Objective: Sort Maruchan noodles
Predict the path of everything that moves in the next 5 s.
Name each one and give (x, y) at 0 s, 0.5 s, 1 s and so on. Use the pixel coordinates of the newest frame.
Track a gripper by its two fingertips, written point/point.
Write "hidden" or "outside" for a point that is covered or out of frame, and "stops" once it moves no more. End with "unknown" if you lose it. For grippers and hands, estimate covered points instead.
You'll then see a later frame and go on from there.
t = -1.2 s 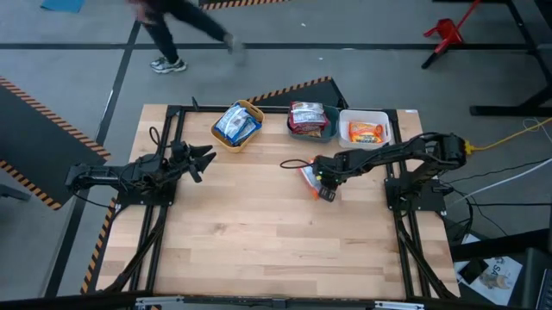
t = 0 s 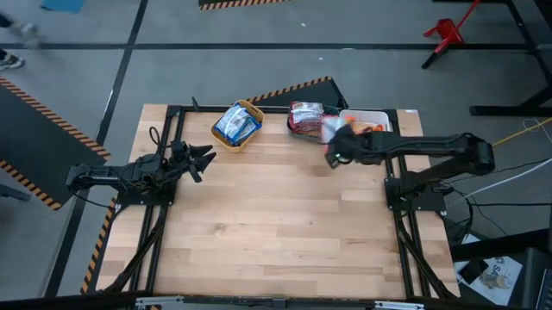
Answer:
orange noodle packet: (337, 130) (369, 116) (371, 123) (368, 127) (365, 130) stops
right gripper: (336, 135)/(340, 132) (366, 121)/(370, 120) (367, 126)/(372, 126) (365, 130)/(369, 129) (358, 134)/(370, 129) (349, 134)/(363, 127) (349, 141)/(356, 131) (351, 156)/(352, 146) (343, 170)/(343, 159) stops

